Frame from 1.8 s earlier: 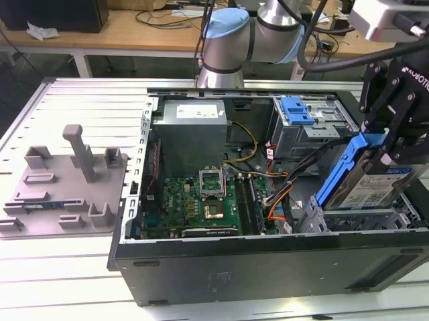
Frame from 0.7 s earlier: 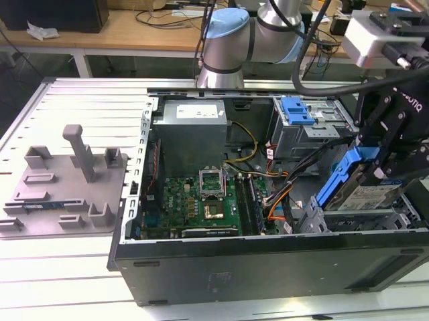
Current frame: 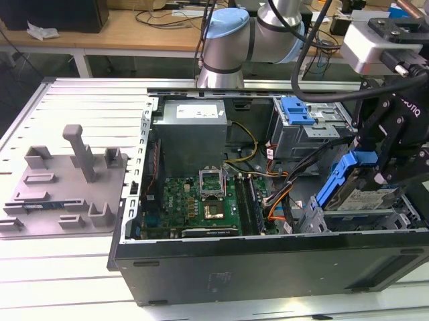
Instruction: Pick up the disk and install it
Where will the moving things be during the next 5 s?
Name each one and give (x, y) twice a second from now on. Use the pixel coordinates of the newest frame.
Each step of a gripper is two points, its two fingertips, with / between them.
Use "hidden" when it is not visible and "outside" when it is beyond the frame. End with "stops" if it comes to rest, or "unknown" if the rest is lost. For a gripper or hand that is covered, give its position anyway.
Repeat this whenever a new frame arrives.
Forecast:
hard disk in blue caddy: (360, 190) (346, 212) (340, 221) stops
gripper: (356, 165)/(368, 186) (354, 160)/(371, 190) (354, 160)/(371, 190) (354, 160)/(371, 190) (354, 160)/(371, 190) (346, 154)/(362, 182) (338, 141)/(353, 166) (329, 129)/(342, 151) (332, 134)/(348, 153) (339, 140)/(358, 156) (338, 142)/(355, 156)

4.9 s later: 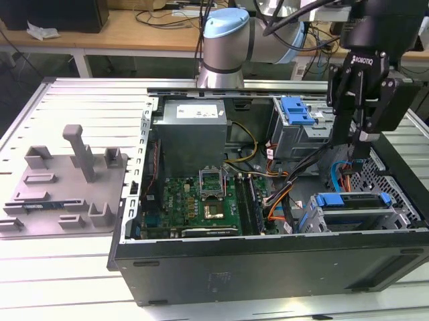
gripper: (338, 142)/(356, 156) (334, 144)/(348, 158) (334, 142)/(350, 152) (331, 138)/(346, 147) (348, 138)/(365, 147) (364, 140)/(383, 148) (365, 138)/(384, 146) (362, 140)/(379, 148) (350, 136)/(365, 143) (348, 138)/(357, 143) (349, 139)/(358, 144)

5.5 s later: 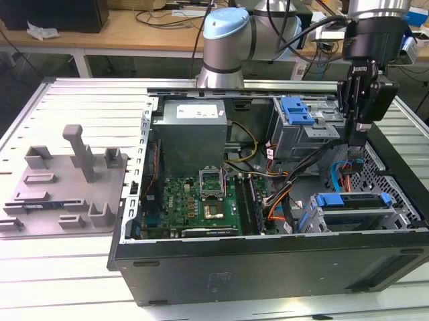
gripper: (351, 141)/(358, 145) (352, 143)/(359, 146) (353, 143)/(360, 147) (354, 145)/(362, 149) (355, 148)/(362, 152) (355, 150)/(362, 153) stops

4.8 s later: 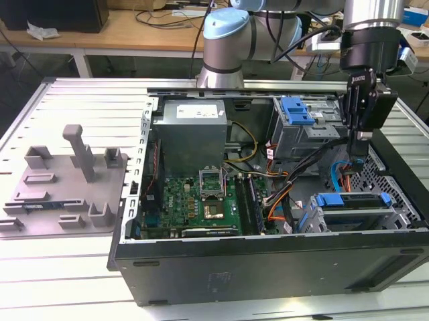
black power connector with orange wires: (355, 168) (355, 168) (358, 171) (358, 171) (356, 171) (355, 171) (358, 172) (359, 173) stops
gripper: (355, 152)/(362, 155) (357, 153)/(359, 154) (363, 160)/(365, 161) (363, 161)/(365, 163) (359, 158)/(361, 159) (361, 159)/(363, 161) (365, 163)/(367, 165) (368, 166)/(370, 168) (369, 169)/(371, 171) stops

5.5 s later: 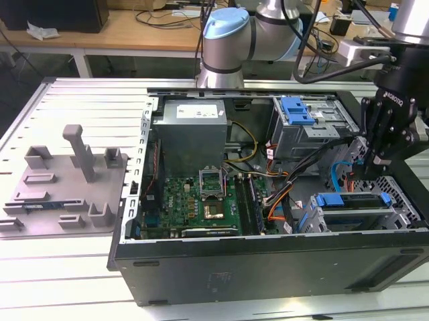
black power connector with orange wires: (361, 175) (362, 175) (362, 176) (362, 176) (362, 176) (362, 175) (362, 176) (363, 177) (365, 179) (367, 181) (368, 182)
gripper: (370, 171)/(372, 173) (370, 172)/(373, 175) (371, 173)/(373, 176) (370, 173)/(372, 176) (369, 172)/(371, 175) (368, 171)/(370, 174) (369, 173)/(371, 176) (369, 173)/(371, 176) (371, 175)/(373, 178) (373, 178)/(375, 181) (374, 180)/(376, 183)

